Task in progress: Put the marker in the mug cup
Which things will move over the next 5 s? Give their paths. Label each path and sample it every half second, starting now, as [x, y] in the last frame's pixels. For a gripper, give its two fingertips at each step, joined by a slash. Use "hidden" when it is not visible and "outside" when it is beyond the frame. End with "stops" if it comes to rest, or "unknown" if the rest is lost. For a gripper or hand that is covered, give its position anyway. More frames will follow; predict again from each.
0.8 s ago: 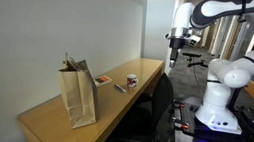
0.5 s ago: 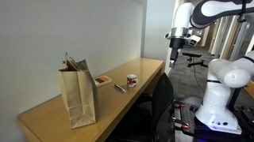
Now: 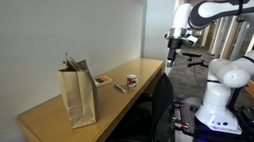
white marker with black cap: [120, 88] [120, 88] [120, 88] [120, 88] [120, 88] [120, 88] [120, 88] [118, 86] [118, 85] [126, 80] [134, 75]
gripper: [170, 67]/[168, 67] [155, 69]/[151, 70] [137, 74]/[131, 76] [128, 78]/[122, 80] [125, 81]/[119, 83] [125, 87]/[119, 90] [124, 91]/[120, 93] [122, 92]/[120, 93] [122, 86]/[121, 87] [141, 74]/[140, 74] [148, 70]/[148, 71]

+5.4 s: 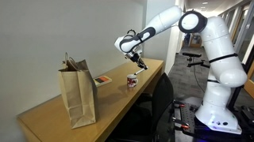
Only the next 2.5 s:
white marker with black cap: [141, 71] [138, 69] [136, 73] [134, 76] stops
gripper: [146, 69]/[146, 70] [143, 66]/[143, 67] [140, 69]/[141, 70] [138, 71]/[139, 72] [134, 69]/[136, 72] [132, 59]/[131, 62]

